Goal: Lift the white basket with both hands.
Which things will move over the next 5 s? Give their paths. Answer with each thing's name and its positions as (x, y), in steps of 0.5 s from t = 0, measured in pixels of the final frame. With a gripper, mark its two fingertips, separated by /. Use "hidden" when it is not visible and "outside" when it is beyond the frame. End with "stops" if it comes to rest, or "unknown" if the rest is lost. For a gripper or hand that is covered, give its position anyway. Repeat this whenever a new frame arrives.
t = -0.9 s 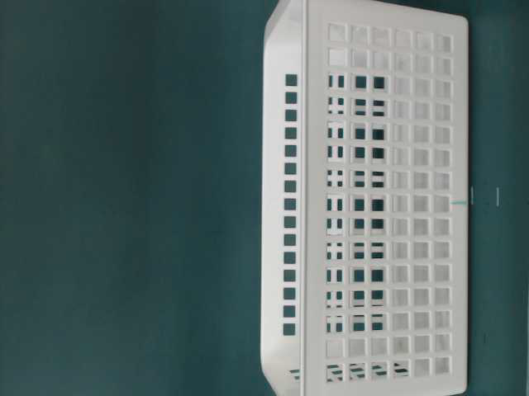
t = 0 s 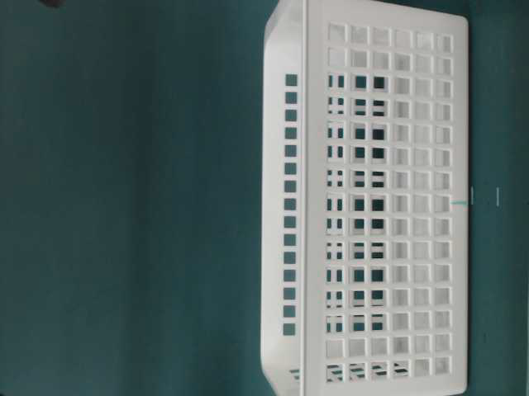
white plastic basket: (363, 200) (363, 200) (363, 200) (363, 200) (363, 200) (363, 200) (363, 200) (363, 200) (359, 201) (350, 201) (342, 203)
left gripper: outside outside outside outside (192, 386)/(189, 383) (268, 350)/(264, 346) (350, 346)/(347, 342) (363, 362)/(360, 359) (365, 373)/(361, 370) (351, 374)/(348, 371) (341, 378)/(337, 375)
right gripper: outside (139, 4)/(136, 2) outside outside (236, 54)/(236, 51) (290, 50)/(289, 46) (358, 65)/(356, 61) (365, 49)/(362, 46) (365, 38)/(363, 34) (358, 37)/(356, 34) (352, 36)/(350, 33)

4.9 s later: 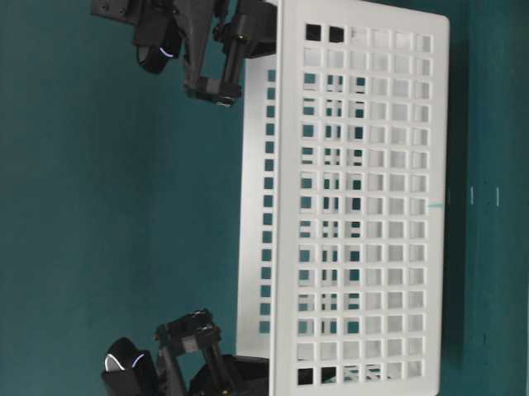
white plastic basket: (341, 202) (346, 207) (372, 207) (401, 207) (420, 205) (424, 206) (426, 206) (427, 203) (428, 199) stops
left gripper: (340, 375)/(336, 372) (345, 391)/(341, 388) (359, 394)/(355, 394) (383, 394)/(380, 394) (402, 394)/(399, 394) (407, 394)/(403, 394) (409, 394)/(405, 394) (413, 394)/(410, 394) (422, 394)/(418, 394) (410, 390)/(406, 386) (365, 379)/(360, 375)
right gripper: (352, 36)/(350, 33) (353, 37)/(351, 34) (377, 16)/(374, 12) (403, 2)/(400, 1) (421, 0)/(418, 0) (430, 0)/(427, 0) (433, 0)/(430, 0) (438, 0)/(435, 0) (439, 1)/(436, 0) (421, 4)/(418, 2) (390, 10)/(387, 7)

